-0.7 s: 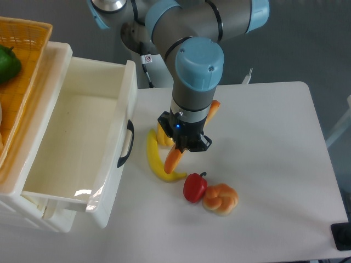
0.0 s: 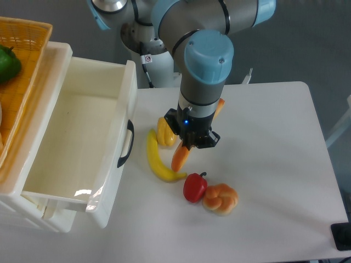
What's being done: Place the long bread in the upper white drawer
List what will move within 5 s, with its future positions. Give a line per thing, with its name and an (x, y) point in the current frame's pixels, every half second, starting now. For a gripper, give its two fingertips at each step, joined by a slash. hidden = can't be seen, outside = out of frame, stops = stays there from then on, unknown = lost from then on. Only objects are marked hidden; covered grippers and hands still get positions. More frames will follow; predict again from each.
long orange bread: (197, 135) (185, 117) (174, 99) (149, 82) (123, 70) (109, 65) (99, 73) (92, 91) (88, 122) (84, 153) (87, 158)
gripper: (189, 148)/(189, 148) (184, 126)/(184, 126) (171, 109)/(171, 109) (144, 93)/(144, 93) (118, 82)/(118, 82) (103, 78)/(103, 78) (94, 86)/(94, 86) (86, 99)/(86, 99) (82, 112)/(82, 111) (92, 129)/(62, 117) (101, 128)/(64, 114)

